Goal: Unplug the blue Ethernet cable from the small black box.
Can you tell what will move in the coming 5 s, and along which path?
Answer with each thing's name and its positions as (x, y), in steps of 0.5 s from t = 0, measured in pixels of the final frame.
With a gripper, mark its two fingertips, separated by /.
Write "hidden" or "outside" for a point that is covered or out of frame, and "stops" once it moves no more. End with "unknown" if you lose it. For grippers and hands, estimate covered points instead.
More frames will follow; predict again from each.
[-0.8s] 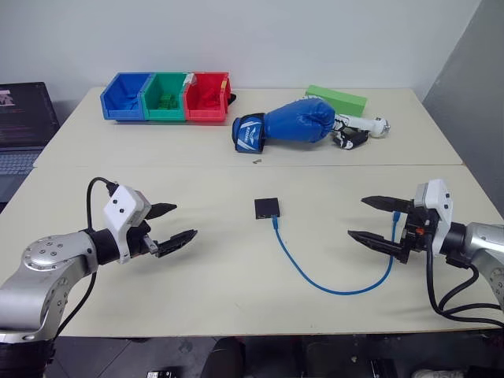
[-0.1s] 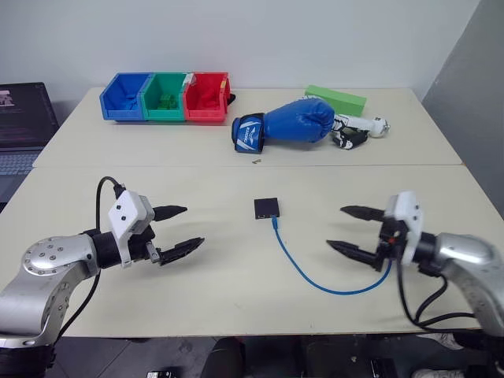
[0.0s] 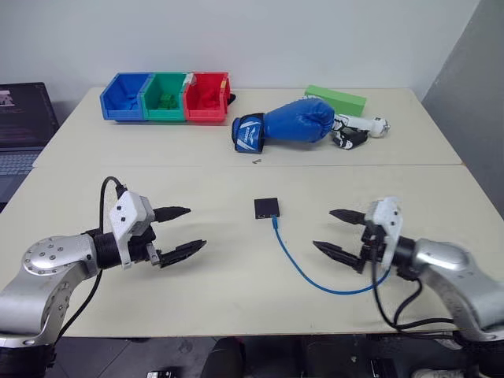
small black box: (267, 209) (267, 209) (267, 209) (265, 211) (250, 226) (241, 234) (238, 234) stops
blue Ethernet cable: (339, 258) (339, 258) (339, 258) (344, 258) (351, 248) (353, 241) (351, 240) (349, 239) (349, 240) (351, 242) (352, 243)
left gripper: (191, 210)/(207, 241) (201, 215)/(210, 250) (203, 217)/(211, 253) (202, 210)/(212, 241) (218, 215)/(223, 234) (228, 222)/(234, 235) (235, 228)/(240, 236) (237, 233)/(241, 237) stops
right gripper: (329, 213)/(313, 242) (303, 221)/(280, 239) (295, 222)/(271, 238) (288, 220)/(280, 227) (274, 218)/(273, 224) (266, 216)/(267, 224) (263, 215)/(264, 222) (265, 217)/(270, 237) (267, 213)/(271, 244) (260, 217)/(259, 240) (256, 220)/(252, 236)

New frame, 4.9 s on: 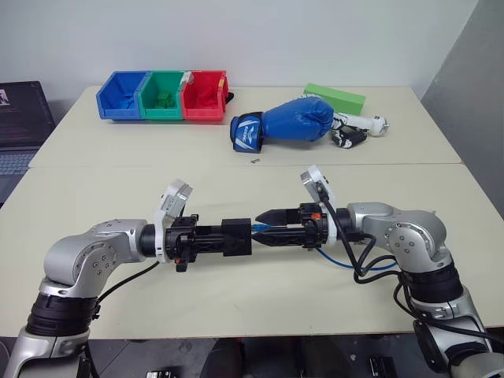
small black box: (237, 237) (236, 238) (236, 238) (237, 239) (238, 239) (239, 239) (240, 239) (233, 237) (221, 231) (207, 214) (175, 180)
blue Ethernet cable: (352, 243) (352, 243) (352, 244) (352, 245) (351, 247) (351, 247) (351, 247) (357, 246) (372, 238) (385, 232) (387, 234)
left gripper: (239, 235)/(241, 239) (238, 236)/(240, 241) (237, 237)/(240, 242) (239, 237)/(241, 242) (240, 238)/(242, 242) (240, 238)/(243, 243) (241, 238)/(244, 243) (234, 236)/(237, 241) (222, 230)/(225, 234) (207, 212)/(211, 216) (172, 178)/(181, 182)
right gripper: (255, 219)/(251, 236) (258, 224)/(253, 236) (260, 227)/(255, 236) (260, 227)/(256, 235) (260, 226)/(257, 235) (260, 227)/(257, 234) (261, 228)/(258, 233) (274, 221)/(271, 225) (307, 198)/(302, 201) (316, 179)/(308, 189) (291, 173)/(276, 199)

